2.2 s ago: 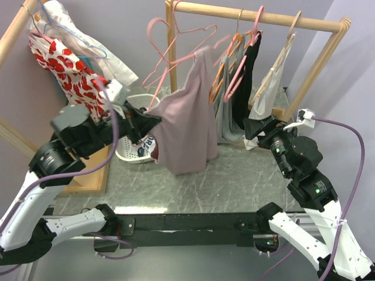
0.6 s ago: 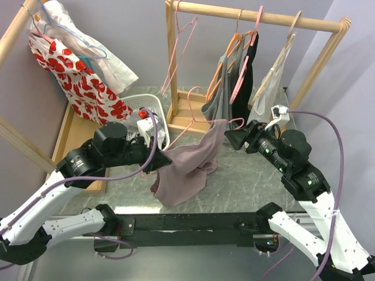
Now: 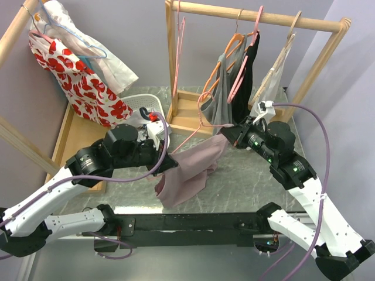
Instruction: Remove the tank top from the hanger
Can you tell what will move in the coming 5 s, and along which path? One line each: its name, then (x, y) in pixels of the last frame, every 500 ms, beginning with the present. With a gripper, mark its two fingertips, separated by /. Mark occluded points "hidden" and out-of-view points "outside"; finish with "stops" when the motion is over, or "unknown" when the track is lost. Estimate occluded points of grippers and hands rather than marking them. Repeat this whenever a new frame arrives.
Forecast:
mauve tank top: (190, 170) (195, 164) (196, 163) (196, 163) (193, 173) (188, 182) (190, 183) stops
thin pink hanger: (199, 139) (196, 139) (196, 141) (197, 142) (200, 140) (209, 140) (224, 142) (231, 143) (234, 144) (236, 151) (236, 153)
robot's left gripper: (177, 163)/(178, 164) (173, 163)/(173, 163) (165, 165)/(166, 165) (169, 168)/(170, 168) (169, 162)/(170, 163) (183, 165)/(184, 166) (200, 162)/(201, 163) (210, 160)/(211, 161) (208, 164)/(208, 165) (204, 159)/(207, 163) (200, 154)/(204, 159)
robot's right gripper: (223, 130)/(223, 130) (244, 129)/(244, 129) (244, 131)/(244, 131) (252, 129)/(252, 129) (241, 135)/(246, 137) (248, 139)/(256, 142) (229, 132)/(236, 133) (224, 132)/(230, 134) (223, 131)/(223, 131) (225, 136)/(225, 136) (224, 138)/(224, 138)

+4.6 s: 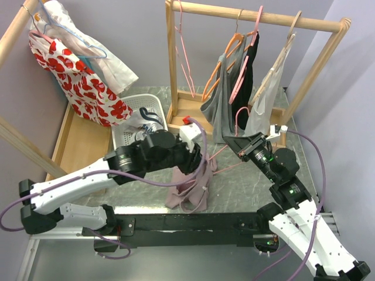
thin pink hanger: (236, 152) (236, 153) (236, 153) (237, 153) (240, 153) (242, 152) (242, 152) (242, 151) (249, 150) (258, 148) (265, 148)
robot's left gripper: (202, 156)/(206, 161) (200, 156)/(204, 161) (204, 167)/(205, 168) (206, 169)/(206, 169) (202, 164)/(202, 164) (200, 164)/(206, 171) (205, 169)/(205, 169) (202, 165)/(203, 166) (195, 164)/(197, 166) (178, 162)/(182, 165) (176, 149)/(193, 158)
robot's right gripper: (225, 137)/(225, 137) (224, 138)/(224, 138) (225, 138)/(225, 138) (226, 138)/(226, 138) (229, 138)/(229, 138) (231, 137)/(231, 137) (231, 137)/(231, 137) (232, 136)/(232, 136) (236, 135)/(236, 135) (246, 132)/(246, 132) (252, 129)/(252, 129)

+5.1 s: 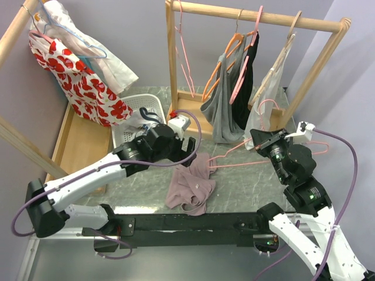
mauve tank top: (191, 186) (191, 186) (191, 186) (193, 188) (189, 184) (183, 164) (182, 168) (185, 174) (191, 173) (194, 169) (184, 157)
thin pink hanger: (265, 148) (282, 149) (281, 149) (283, 150) (284, 150) (284, 149) (284, 149) (282, 149) (274, 146) stops
robot's left gripper: (178, 146)/(195, 156) (180, 162)/(197, 171) (185, 167)/(202, 174) (194, 176)/(198, 178) (190, 169)/(190, 169) (184, 155)/(185, 155) (184, 167)/(192, 171) (189, 176)/(197, 181) (195, 174)/(202, 178) (201, 173)/(202, 173) (186, 142)/(186, 143)
robot's right gripper: (253, 130)/(253, 130) (268, 131)/(268, 131) (267, 132)/(267, 132) (269, 132)/(269, 132) (270, 132)/(270, 132) (270, 132)/(270, 132) stops

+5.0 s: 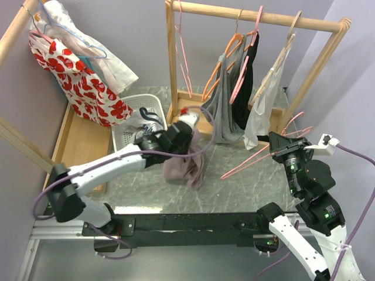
mauve tank top: (186, 158) (151, 133) (140, 140) (138, 140) stops
thin pink hanger: (271, 147) (270, 146) (267, 145) (258, 145) (249, 146) (240, 142) (239, 141) (239, 141) (243, 141) (243, 139) (233, 141)
robot's left gripper: (187, 146)/(187, 146) (148, 115)/(148, 115) (129, 123)/(129, 123) (130, 141)/(140, 140) (142, 119)/(159, 121) (192, 146)/(205, 156) (203, 152)/(214, 165) (208, 162)/(215, 171) (211, 166)/(211, 166) (210, 164)/(210, 164) (207, 162)/(207, 162)
robot's right gripper: (271, 132)/(273, 132) (270, 131)/(271, 132) (267, 129)/(268, 130) (263, 127)/(264, 128) (249, 129)/(250, 130) (241, 126)/(241, 127) (239, 126)/(240, 126) (239, 125)/(240, 126) (243, 127)/(243, 128) (242, 125)/(248, 130) (256, 127)/(264, 135)

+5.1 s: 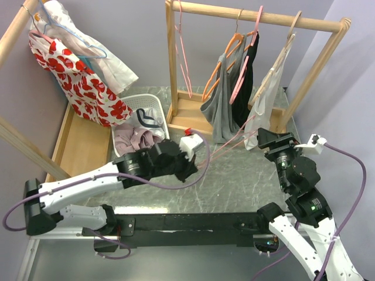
thin pink hanger: (230, 142) (192, 144) (183, 139) (174, 137) (163, 123) (174, 94) (171, 66) (178, 45) (182, 43) (185, 40) (183, 43)
robot's left gripper: (197, 169)/(197, 169) (169, 170)/(169, 170) (159, 168)/(159, 168) (152, 173)/(152, 173) (147, 157)/(147, 157) (163, 133)/(163, 133) (164, 109)/(164, 109) (170, 98)/(170, 98) (168, 87)/(168, 87) (171, 81)/(171, 81) (170, 89)/(174, 90)
robot's right gripper: (260, 128)/(269, 136) (258, 127)/(267, 136) (254, 126)/(264, 134) (251, 124)/(261, 133) (249, 124)/(259, 132) (253, 124)/(263, 133) (254, 124)/(264, 133) stops

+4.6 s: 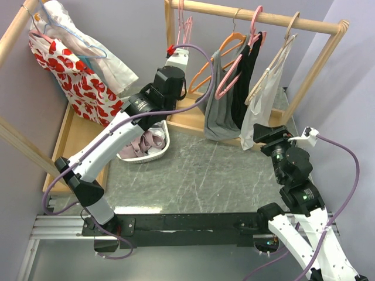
thin pink hanger: (185, 39) (183, 44) (182, 48) stops
robot's left gripper: (172, 82)/(172, 82) (168, 89)/(174, 90) (154, 89)/(170, 91) (152, 90)/(174, 97) (182, 85)/(202, 99) (190, 67)/(209, 81) (196, 71)/(211, 82) (202, 74)/(205, 76) (205, 74)/(205, 75) (199, 69)/(199, 69) (193, 62)/(193, 62)

